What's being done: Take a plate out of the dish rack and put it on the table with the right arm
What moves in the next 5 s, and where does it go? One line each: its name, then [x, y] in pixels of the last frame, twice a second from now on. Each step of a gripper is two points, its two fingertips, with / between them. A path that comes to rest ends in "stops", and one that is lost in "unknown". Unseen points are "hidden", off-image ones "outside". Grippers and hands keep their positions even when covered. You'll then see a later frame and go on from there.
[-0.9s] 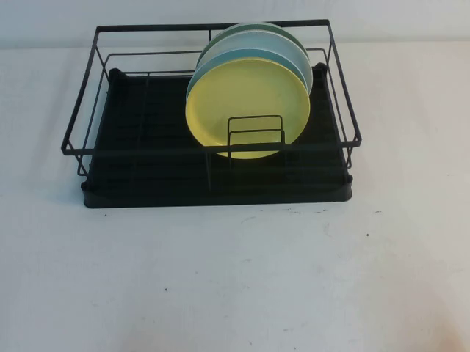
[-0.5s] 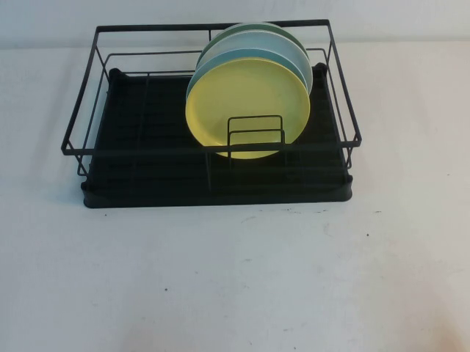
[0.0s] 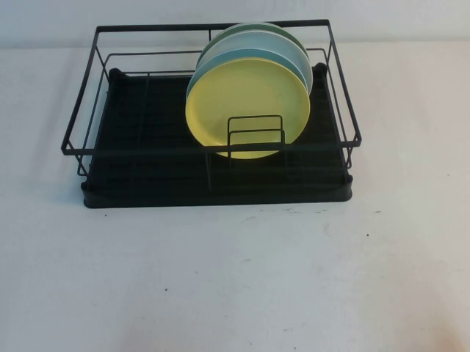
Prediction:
yellow plate: [248, 108] [248, 108] [248, 108] [248, 108] [248, 108] [248, 108] [248, 108] [245, 107] [245, 116] [252, 171] [259, 225]
robot's right gripper: outside outside outside outside [354, 83]/[354, 83] [265, 77]/[276, 66] [258, 69]/[270, 54] [260, 78]/[270, 62] [266, 63]/[270, 58] outside [315, 154]/[321, 153]

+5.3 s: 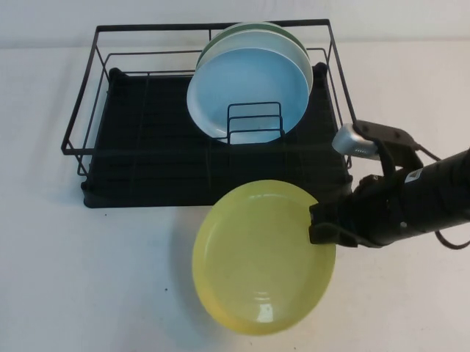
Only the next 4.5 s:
yellow plate: [264, 257] [260, 257] [256, 257] stops
robot's right gripper: [315, 234]/[320, 234] [304, 243]/[309, 244] [303, 242]/[313, 245] [303, 238]/[325, 242] [359, 266]/[359, 266] outside outside outside outside outside

